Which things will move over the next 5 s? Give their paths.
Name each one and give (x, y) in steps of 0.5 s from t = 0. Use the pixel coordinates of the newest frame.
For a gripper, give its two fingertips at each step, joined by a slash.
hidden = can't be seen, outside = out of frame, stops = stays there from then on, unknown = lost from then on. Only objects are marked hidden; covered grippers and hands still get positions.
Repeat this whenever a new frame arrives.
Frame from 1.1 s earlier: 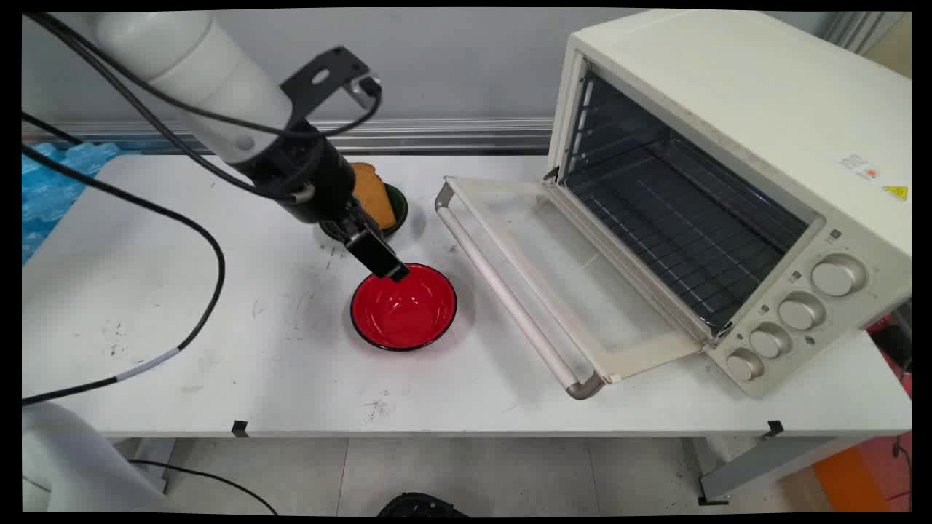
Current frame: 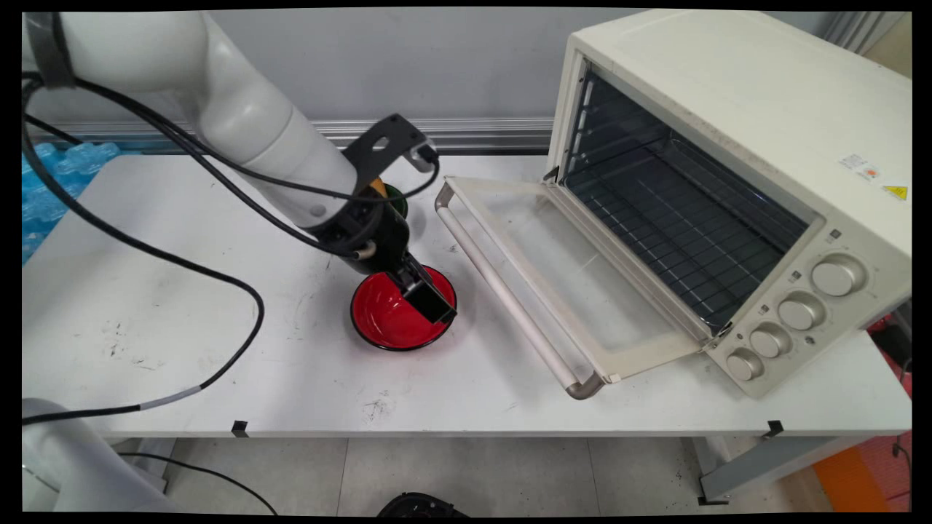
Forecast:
black robot gripper: (449, 316)/(435, 306) (459, 325)/(445, 313) (469, 333)/(454, 320) (483, 332)/(467, 319) (479, 311)/(465, 307) (482, 305)/(467, 302) (484, 303)/(469, 299) (486, 301)/(472, 297) (490, 300)/(475, 295) (494, 299)/(480, 294) (499, 289)/(485, 285)

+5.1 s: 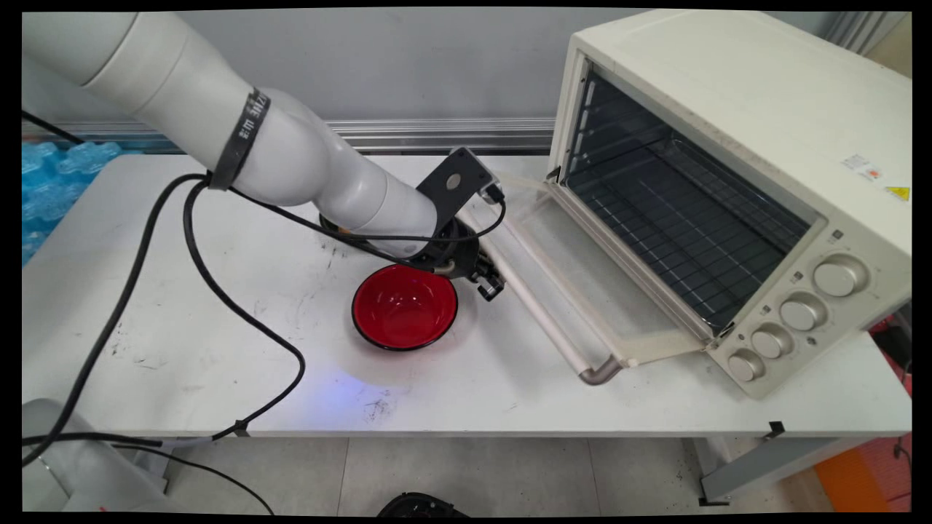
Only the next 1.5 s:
toaster oven glass door: (577, 266) (590, 252) (605, 237) (615, 226)
black robot gripper: (501, 285)/(486, 282) (517, 264)/(503, 262) (537, 240)/(522, 240) (552, 223)/(536, 224)

